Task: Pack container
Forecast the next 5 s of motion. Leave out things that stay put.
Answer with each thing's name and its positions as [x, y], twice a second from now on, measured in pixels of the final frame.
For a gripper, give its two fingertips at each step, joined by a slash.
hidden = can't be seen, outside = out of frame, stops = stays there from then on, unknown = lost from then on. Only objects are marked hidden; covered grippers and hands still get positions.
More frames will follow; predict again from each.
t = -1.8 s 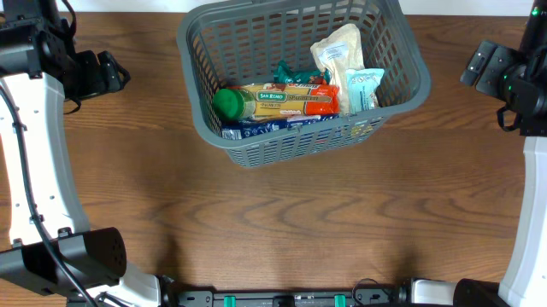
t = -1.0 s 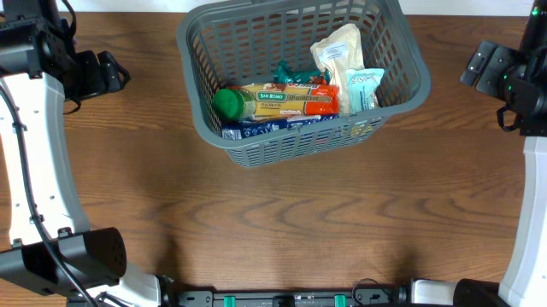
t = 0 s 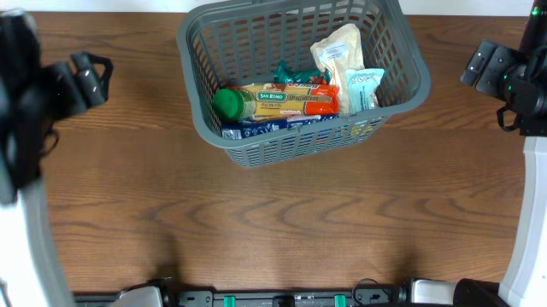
robot's left gripper: [18, 93]/[84, 74] [13, 116]/[86, 97] [68, 158]/[126, 142] [88, 183]/[139, 166] [112, 183]/[158, 171] [119, 189]/[162, 177] [122, 192]/[164, 179] [125, 192]/[166, 179] [126, 192]/[167, 179] [123, 188]/[169, 183] [122, 187]/[170, 184]

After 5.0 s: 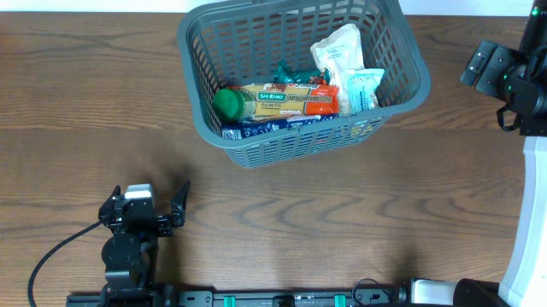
robot's right gripper: [483, 61]/[542, 83] [483, 61]/[542, 83] [483, 61]/[542, 83] [483, 62]/[543, 83] [440, 26]/[500, 38] [423, 31]/[490, 33] [414, 124]/[473, 124] [397, 163]/[449, 161] [385, 174]/[432, 171] stops

